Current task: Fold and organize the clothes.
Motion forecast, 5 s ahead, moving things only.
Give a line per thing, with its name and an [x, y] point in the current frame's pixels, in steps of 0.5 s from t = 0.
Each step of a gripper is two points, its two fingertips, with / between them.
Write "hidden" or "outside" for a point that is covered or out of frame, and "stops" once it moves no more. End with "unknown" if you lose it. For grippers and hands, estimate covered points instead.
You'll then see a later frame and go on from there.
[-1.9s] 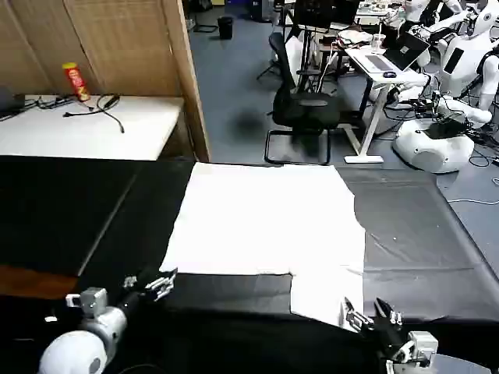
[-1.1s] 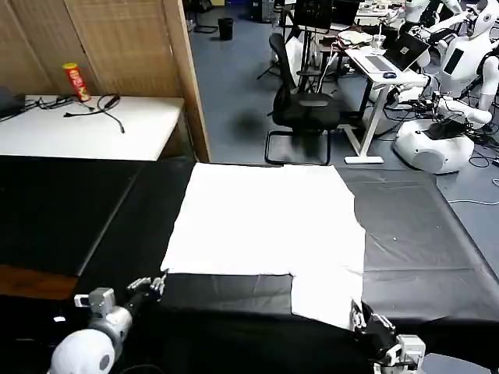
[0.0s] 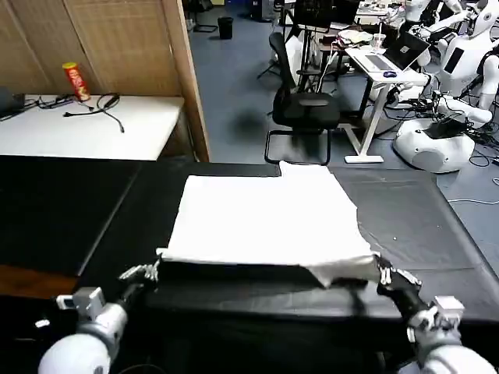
white T-shirt: [268, 221] [265, 216] [264, 214] [264, 214] [263, 218] [260, 238] [257, 248] stops
robot's left gripper: [164, 251]/[164, 251] [167, 230]/[167, 230] [154, 227]/[179, 228] [160, 244]/[182, 245] [170, 249]/[170, 249] [156, 274]/[156, 274] [127, 303]/[156, 306] [131, 247]/[159, 249] [161, 196]/[184, 196] [166, 198]/[186, 198] [179, 202]/[179, 202]
robot's right gripper: [376, 239]/[376, 239] [349, 216]/[349, 216] [333, 226]/[358, 222] [345, 251]/[364, 248] [358, 258]/[359, 257] [364, 285]/[365, 285] [347, 306]/[377, 299] [348, 221]/[376, 216] [328, 186]/[351, 184] [316, 187]/[337, 185] [321, 188]/[321, 188]

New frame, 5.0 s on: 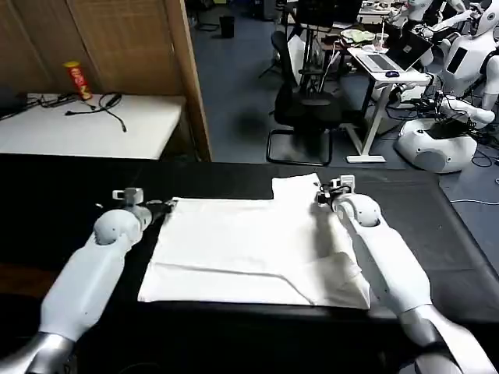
white T-shirt: [256, 249] [256, 249] [255, 253] [253, 264] [253, 268] [252, 268] [252, 268] [252, 266] stops
robot's left gripper: [179, 202]/[179, 202] [177, 197]/[177, 197] [163, 204]/[163, 204] [160, 233]/[160, 233] [144, 259]/[169, 266] [142, 249]/[168, 255] [152, 236]/[171, 235] [161, 241]/[161, 241] [153, 228]/[176, 229] [140, 233]/[164, 234] [148, 257]/[161, 256]
robot's right gripper: [321, 188]/[321, 188] [325, 179]/[325, 179] [337, 194]/[337, 194] [344, 227]/[344, 227] [328, 253]/[352, 243] [346, 233]/[372, 227] [337, 221]/[351, 220] [337, 223]/[338, 223] [328, 222]/[351, 220] [332, 219]/[358, 216] [331, 216]/[357, 213]

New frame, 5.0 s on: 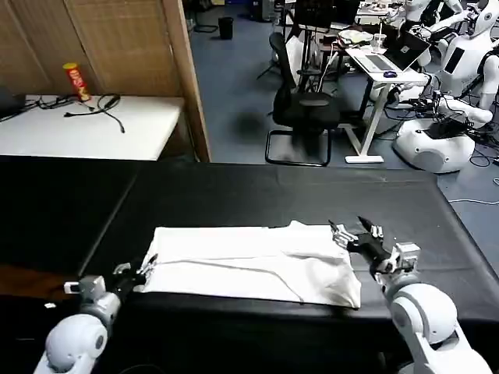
white T-shirt: [251, 263] [247, 262] [189, 259] [214, 259] [230, 260] [235, 261] stops
robot's left gripper: [148, 257]/[161, 256] [160, 260]/[160, 260] [101, 241]/[101, 241] [162, 238]/[162, 238] [244, 249]/[244, 249] [269, 246]/[269, 246] [272, 256]/[296, 254] [210, 231]/[236, 233] [192, 237]/[218, 239] [188, 238]/[214, 239] [184, 242]/[210, 243]
robot's right gripper: [331, 216]/[357, 213] [327, 215]/[354, 211] [327, 216]/[353, 212] [333, 222]/[360, 219] [337, 226]/[365, 224] [334, 229]/[361, 226] [317, 235]/[343, 230] [268, 240]/[291, 229] [278, 232]/[299, 220] [264, 247]/[286, 231] [249, 290]/[265, 267]

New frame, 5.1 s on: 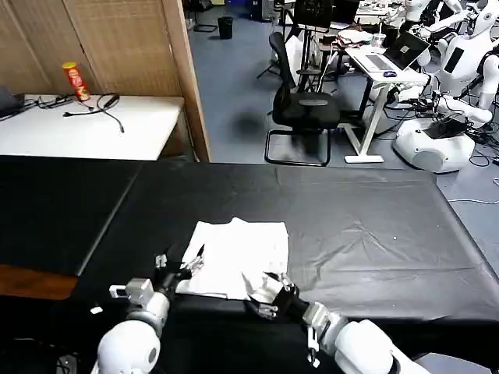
white T-shirt: [235, 261] [235, 261] [235, 261] [235, 261] [235, 261] [237, 262] [239, 263] [223, 261] [180, 257] [134, 238] [142, 235]
robot's left gripper: [183, 243]/[209, 243] [179, 243]/[205, 243] [176, 241]/[202, 240] [178, 245]/[203, 244] [178, 248]/[203, 247] [178, 248]/[203, 247] [184, 248]/[208, 246] [203, 250]/[203, 250] [184, 245]/[184, 245] [96, 210]/[96, 210] [173, 219]/[173, 219]
robot's right gripper: [248, 290]/[261, 272] [258, 282]/[259, 281] [271, 306]/[290, 281] [269, 301]/[287, 276] [265, 284]/[266, 283] [278, 295]/[282, 289] [277, 273]/[301, 255] [277, 260]/[303, 243] [292, 250]/[318, 236] [302, 246]/[328, 234] [308, 250]/[335, 240]

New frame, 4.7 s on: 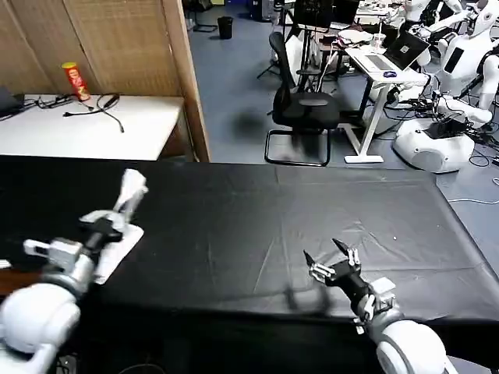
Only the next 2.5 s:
white T-shirt: [115, 228] [160, 240] [204, 253] [231, 260] [243, 252] [246, 249]
robot's left gripper: [108, 198]/[108, 198] [202, 231]/[228, 237] [236, 224]/[263, 235] [201, 222]/[228, 231] [185, 223]/[214, 231] [174, 231]/[202, 235]
robot's right gripper: [305, 246]/[331, 235] [308, 251]/[333, 242] [277, 260]/[301, 253] [270, 253]/[279, 252] [280, 242]/[281, 242] [296, 227]/[319, 221]

